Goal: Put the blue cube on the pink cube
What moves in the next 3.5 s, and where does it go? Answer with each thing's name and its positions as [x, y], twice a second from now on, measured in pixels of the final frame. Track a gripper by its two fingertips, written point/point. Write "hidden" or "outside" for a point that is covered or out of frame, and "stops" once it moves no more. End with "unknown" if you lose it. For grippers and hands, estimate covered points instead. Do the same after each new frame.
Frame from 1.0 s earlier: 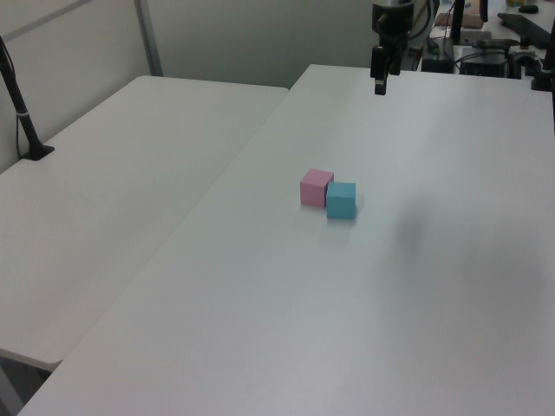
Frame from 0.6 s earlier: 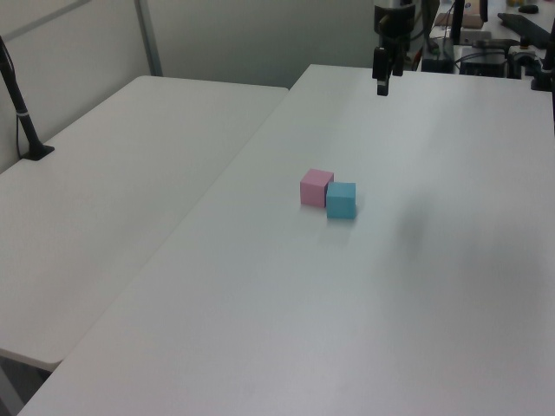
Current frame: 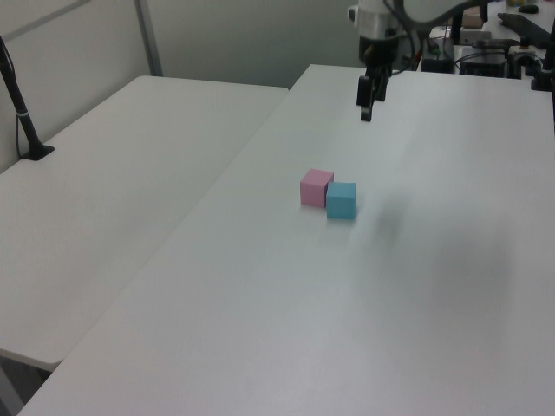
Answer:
blue cube: [341, 200] [341, 200] [341, 200] [345, 195] [336, 171] [320, 164] stops
gripper: [380, 101]/[367, 120] [360, 165]/[350, 187] [350, 185]/[340, 206] [347, 193]/[341, 207] [341, 149]/[332, 161] [327, 157]/[316, 169] [323, 139]/[305, 157] [386, 73]/[367, 90]

